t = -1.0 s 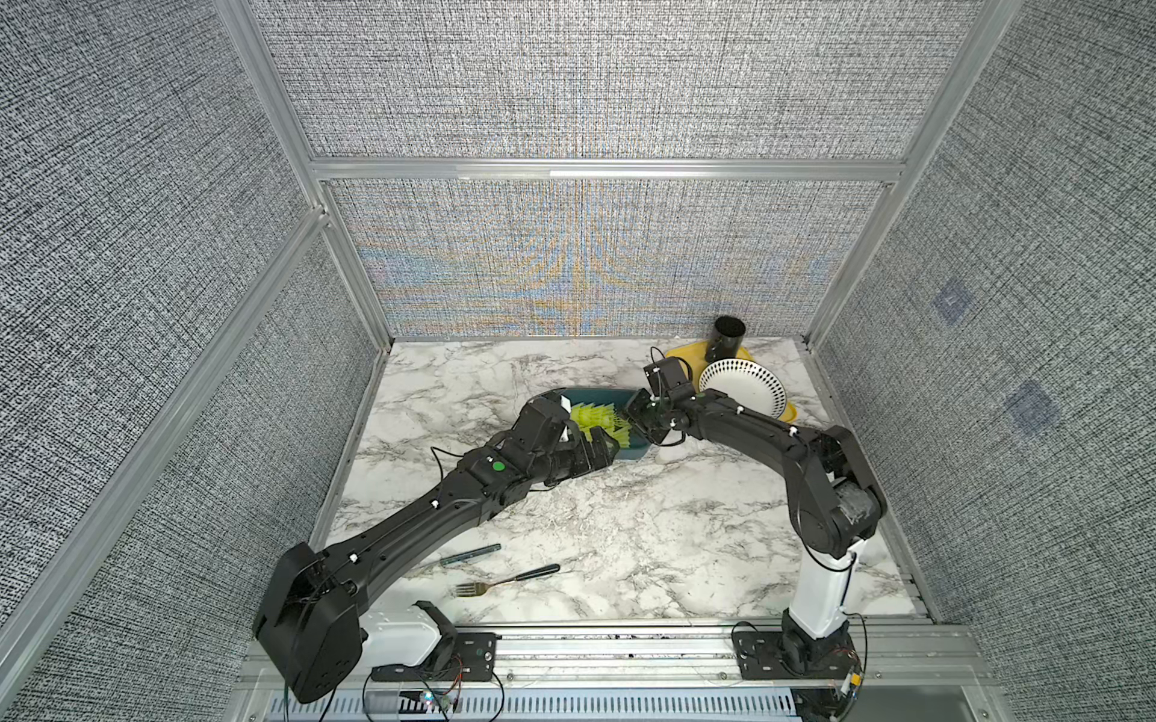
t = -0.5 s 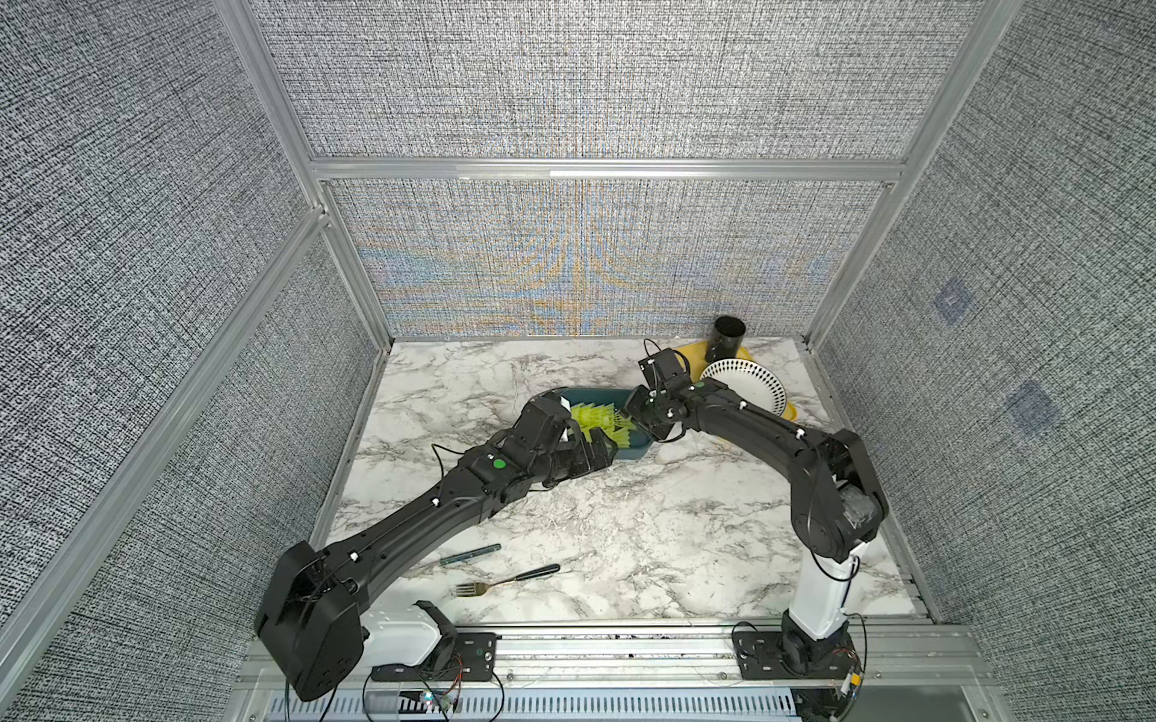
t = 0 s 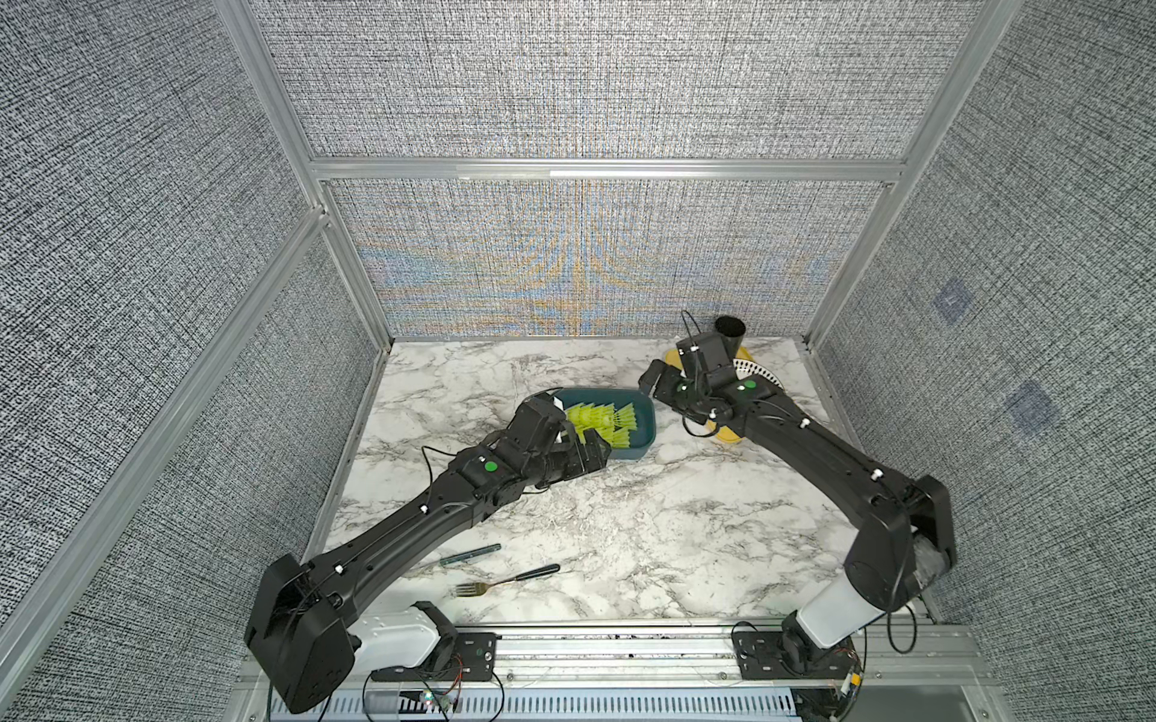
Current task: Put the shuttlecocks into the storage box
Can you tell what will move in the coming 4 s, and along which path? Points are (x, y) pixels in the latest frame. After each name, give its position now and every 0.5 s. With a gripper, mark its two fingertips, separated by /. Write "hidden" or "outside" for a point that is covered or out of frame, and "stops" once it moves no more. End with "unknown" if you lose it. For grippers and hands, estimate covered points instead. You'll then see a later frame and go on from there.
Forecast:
robot's left gripper: (568, 463)/(609, 448) (550, 469)/(594, 455) (500, 462)/(549, 447) (448, 453)/(497, 450) (421, 439)/(467, 437) (418, 440)/(463, 434) (423, 449)/(469, 444) (420, 436)/(466, 430) (422, 435)/(467, 429)
robot's right gripper: (642, 380)/(680, 400) (702, 383)/(749, 394) (780, 402)/(831, 420) (766, 446)/(811, 463) (756, 448)/(802, 457) (746, 441)/(790, 445) (739, 441)/(783, 442) stops

